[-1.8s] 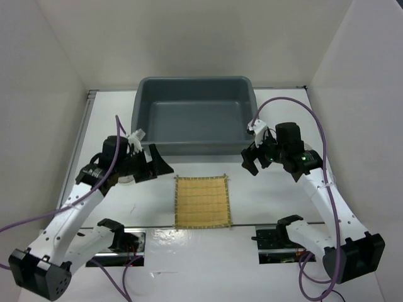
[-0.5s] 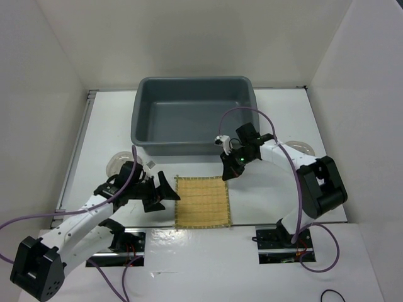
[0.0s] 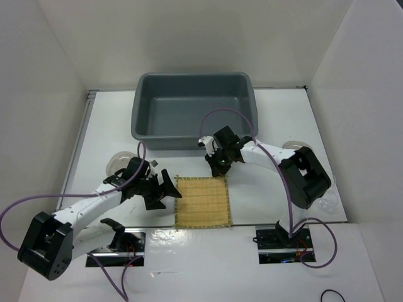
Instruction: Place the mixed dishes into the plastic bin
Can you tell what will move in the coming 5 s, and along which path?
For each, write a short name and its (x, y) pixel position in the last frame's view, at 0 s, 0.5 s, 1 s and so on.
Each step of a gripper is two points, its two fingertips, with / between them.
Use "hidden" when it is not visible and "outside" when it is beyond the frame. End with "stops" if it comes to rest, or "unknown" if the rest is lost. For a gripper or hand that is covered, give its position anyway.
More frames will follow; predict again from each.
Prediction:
yellow woven bamboo mat: (202, 202) (203, 200) (203, 200) (207, 197) (209, 196) (213, 192) (216, 183) (215, 129) (216, 104) (215, 102) (213, 116)
robot's left gripper: (166, 206)/(181, 196) (168, 203)/(183, 193) (168, 201)/(183, 191) (170, 199)/(185, 189) (184, 198)/(197, 191) (200, 200)/(202, 199) (203, 193)/(204, 193) (200, 132)/(200, 131) (206, 101)/(207, 101) (202, 111)/(203, 110) (200, 123)/(206, 119)
robot's right gripper: (213, 175)/(213, 175) (217, 176)/(217, 176) (217, 189)/(217, 189) (226, 185)/(226, 185) (226, 185)/(226, 185) (228, 183)/(228, 183) (239, 170)/(239, 170) (277, 147)/(277, 147) (280, 154)/(280, 154) stops

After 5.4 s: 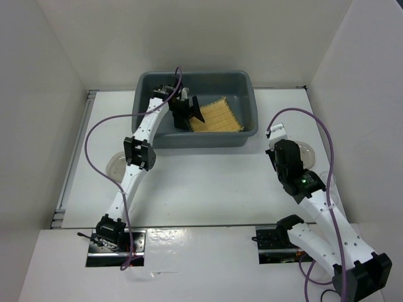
clear tinted plate: (124, 167) (124, 167) (124, 167) (124, 167) (127, 163) (122, 142) (108, 105) (172, 77) (207, 97) (213, 111) (214, 118)
robot's left gripper: (189, 129)/(203, 122) (145, 99)/(167, 90) (100, 162)/(114, 145) (110, 183)/(121, 165) (116, 178)/(121, 167) (117, 171)/(117, 171) (99, 123)/(99, 123) (161, 90)/(161, 90) (193, 108)/(193, 108) (203, 113)/(203, 113) (198, 123)/(203, 120)

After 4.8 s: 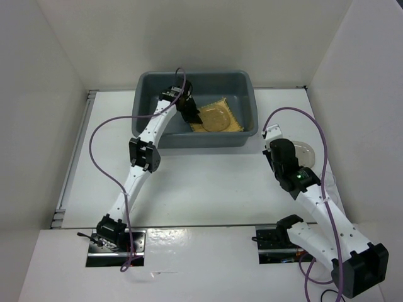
clear tinted plate: (298, 155) (298, 155) (298, 155) (298, 155) (298, 155) (300, 144) (278, 102) (236, 108) (212, 115) hidden (213, 121)
robot's left gripper: (201, 123)/(201, 123) (191, 121)/(205, 112) (180, 88)/(206, 83) (135, 140)/(160, 135) (128, 145)/(153, 140) (130, 145)/(154, 141) (130, 146)/(155, 142) (128, 158)/(153, 155) (113, 166)/(139, 162) stops
robot's right gripper: (278, 156)/(280, 156) (278, 157)/(280, 156) (269, 167)/(289, 157) (280, 176)/(295, 165) (285, 166)/(290, 163) (287, 158)/(287, 158) (272, 115)/(272, 115) (227, 116)/(227, 116) (208, 121)/(208, 121) (210, 129)/(210, 128) (213, 124)/(220, 105)

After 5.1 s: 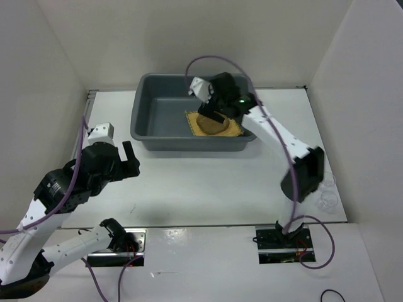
small clear cup: (326, 181) hidden hidden hidden hidden hidden hidden hidden hidden hidden (176, 124)
robot's left gripper: (113, 165)/(138, 161) (126, 166)/(151, 163) (132, 175)/(155, 173) (134, 182)/(156, 180) (136, 184)/(159, 182) (137, 178)/(160, 178) (136, 169)/(160, 170) (128, 168)/(152, 164) (132, 164)/(156, 157) (129, 149)/(152, 142) (141, 138)/(161, 131)
robot's right gripper: (219, 112)/(229, 92) (305, 147)/(321, 139) (319, 174)/(333, 170) (315, 180)/(322, 178) (315, 172)/(316, 172) (268, 102)/(269, 101) (192, 93)/(192, 93) (177, 124)/(177, 124) (174, 136)/(175, 129) (169, 107)/(177, 90) (277, 115)/(291, 108)

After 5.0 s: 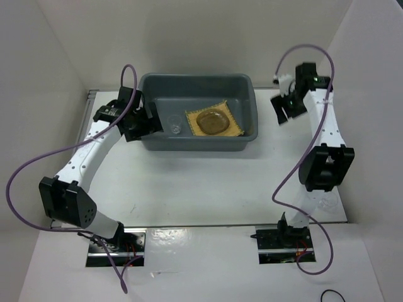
small clear cup: (327, 201) hidden hidden hidden hidden hidden hidden hidden hidden (161, 127) (161, 127)
robot's left gripper: (142, 138)/(162, 130) (150, 138)/(170, 131) (156, 139)/(175, 132) (155, 139)/(175, 132) (148, 136)/(168, 129) (131, 134)/(150, 124) (116, 144)/(136, 133) (113, 150)/(134, 139) (111, 154)/(132, 143) (109, 153)/(130, 143) (110, 124)/(132, 114)
robot's right gripper: (280, 123)/(292, 117) (307, 178)/(323, 175) (311, 195)/(325, 193) (316, 201)/(322, 200) (304, 120)/(304, 120) (195, 96)/(195, 96) (165, 123)/(165, 123) (162, 132)/(162, 132) (162, 134)/(162, 131) (152, 124)/(158, 106) (235, 82)/(255, 72)

